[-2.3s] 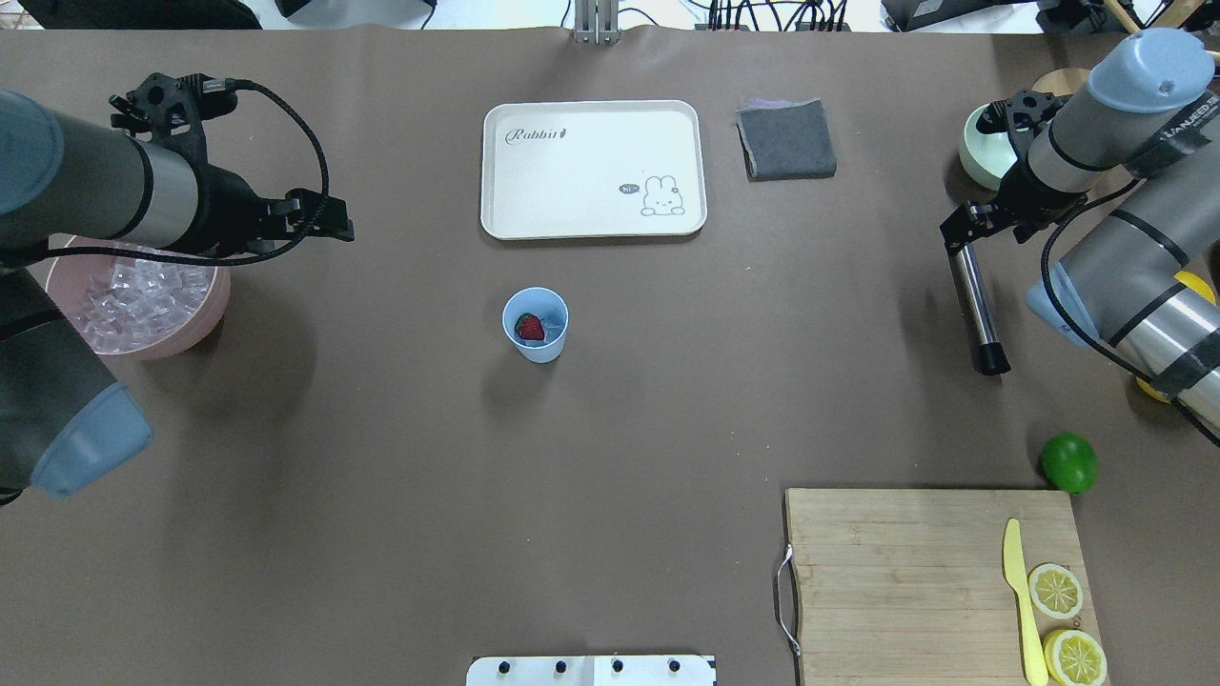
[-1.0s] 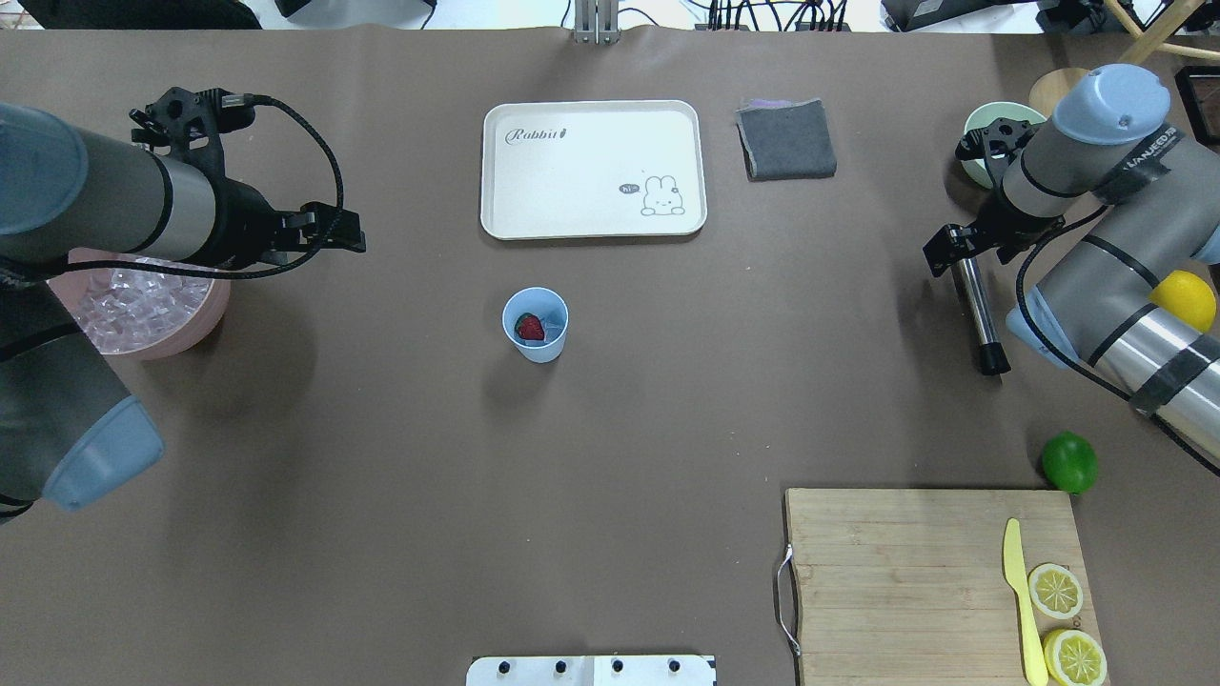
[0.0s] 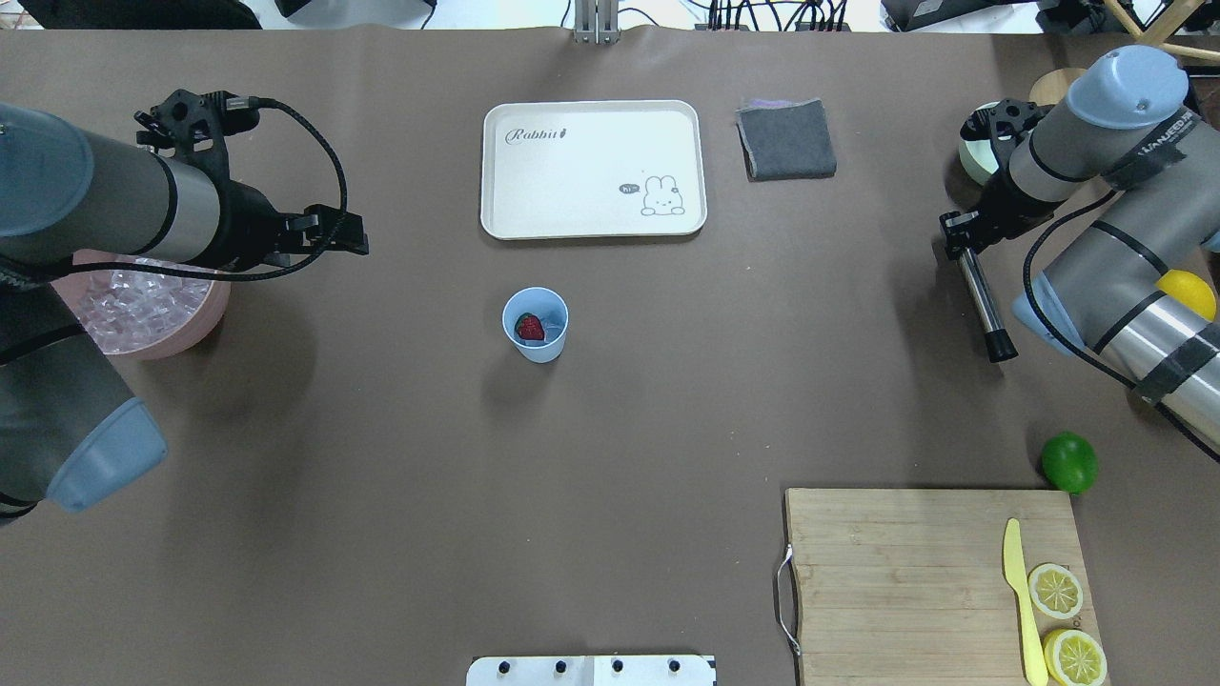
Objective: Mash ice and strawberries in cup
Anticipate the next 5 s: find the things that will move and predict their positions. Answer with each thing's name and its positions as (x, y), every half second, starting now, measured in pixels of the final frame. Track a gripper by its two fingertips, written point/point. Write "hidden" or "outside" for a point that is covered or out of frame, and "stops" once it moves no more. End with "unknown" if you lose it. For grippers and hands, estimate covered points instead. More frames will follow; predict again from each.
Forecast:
steel muddler with black tip: (980, 292) (919, 241) (859, 190) (799, 139) (645, 186) (575, 207) (554, 203) (544, 201) (539, 204) (520, 243) (510, 252)
robot's left gripper: (289, 255)/(361, 245) (285, 252)/(357, 241) (273, 239)/(348, 226) (226, 228)/(302, 211) (80, 238)/(161, 214) outside/(79, 227) outside/(66, 235) outside/(69, 238) stops
robot's right gripper: (947, 259)/(966, 255) (929, 200)/(949, 196) (882, 106)/(902, 102) (770, 89)/(791, 84) (605, 142)/(627, 133) (538, 166)/(561, 156) (530, 159)/(553, 151) (512, 160)/(535, 150) (511, 162)/(534, 150) (487, 209)/(511, 197) (475, 215)/(499, 202)

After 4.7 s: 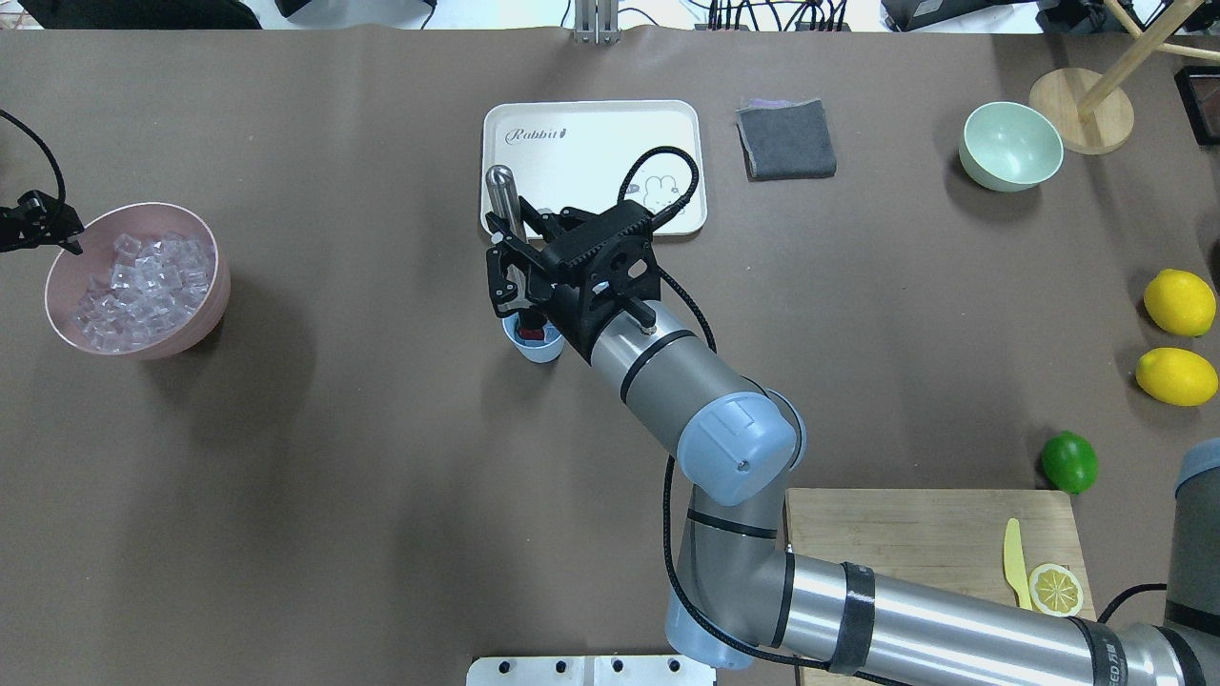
steel muddler with black tip: (515, 253) (508, 251) (502, 250) (506, 253) (512, 257) (516, 266) (514, 272) (508, 258) (500, 221) (500, 210) (509, 231)
robot's right gripper: (482, 215)/(506, 202) (474, 216)/(498, 203) (468, 213)/(492, 200) (471, 205)/(495, 193) (482, 213)/(505, 201) (486, 231)/(509, 219) (489, 240)/(511, 229) (468, 227)/(491, 215) (456, 183)/(481, 171) (466, 164)/(491, 152) (479, 198)/(503, 186)

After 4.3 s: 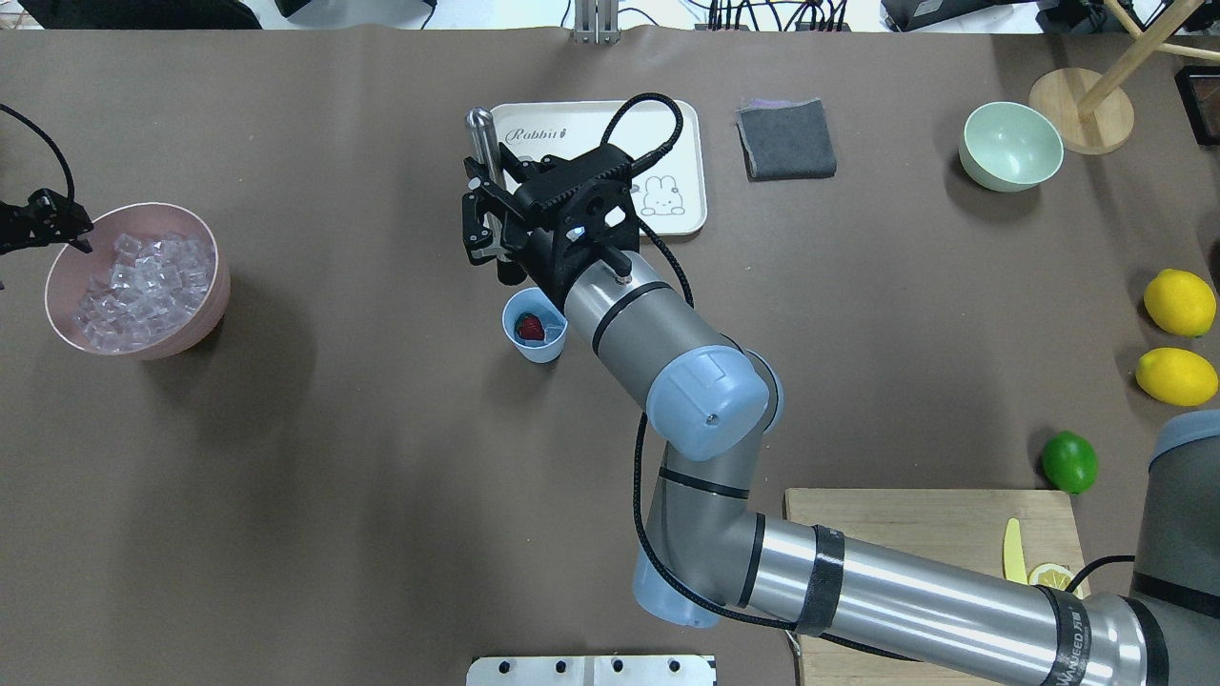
steel muddler with black tip: (496, 200) (505, 221) (514, 243) (524, 264) (510, 220) (497, 172) (564, 100) (774, 98) (952, 140) (1043, 213) (1053, 286)
robot's left gripper: outside/(79, 245) (3, 276)/(84, 243) (4, 276)/(85, 243) (4, 276)/(85, 243) (7, 275)/(87, 242) (9, 273)/(89, 240) (23, 255)/(104, 223) (123, 224)/(202, 199) (198, 220)/(276, 208) (215, 217)/(294, 210) (216, 215)/(295, 212)
robot's right gripper: (461, 162)/(486, 150) (473, 183)/(497, 171) (485, 212)/(508, 200) (499, 230)/(521, 218) (492, 223)/(515, 212) (460, 131)/(487, 120) (523, 42)/(551, 35) (770, 39)/(794, 37) (930, 92)/(954, 91) (1018, 180)/(1039, 177) (1016, 252)/(1037, 248)

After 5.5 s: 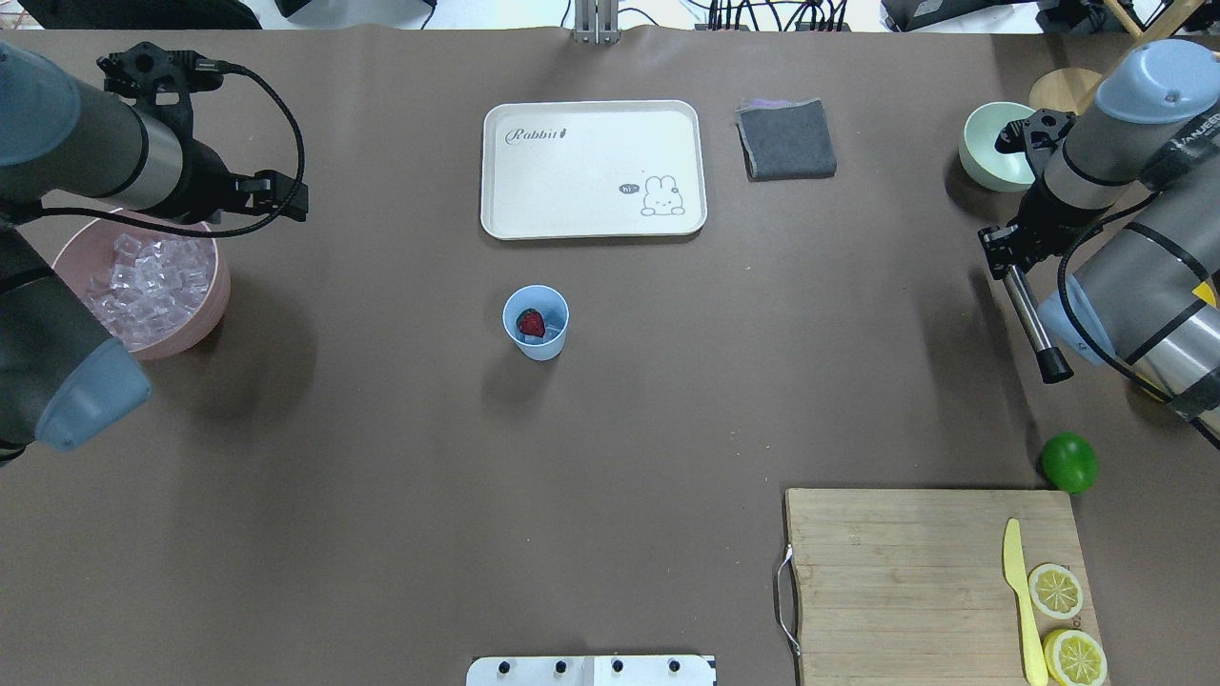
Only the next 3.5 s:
steel muddler with black tip: (1027, 311) (1017, 313) (989, 318) stops
robot's left gripper: (219, 213)/(298, 211) (220, 213)/(298, 212) (220, 212)/(299, 211) (171, 176)/(253, 184) (41, 112)/(131, 123) outside outside outside
robot's right gripper: (992, 278)/(1013, 275) (985, 279)/(1006, 275) (971, 275)/(1031, 267) (1061, 230)/(1137, 221) outside outside outside outside

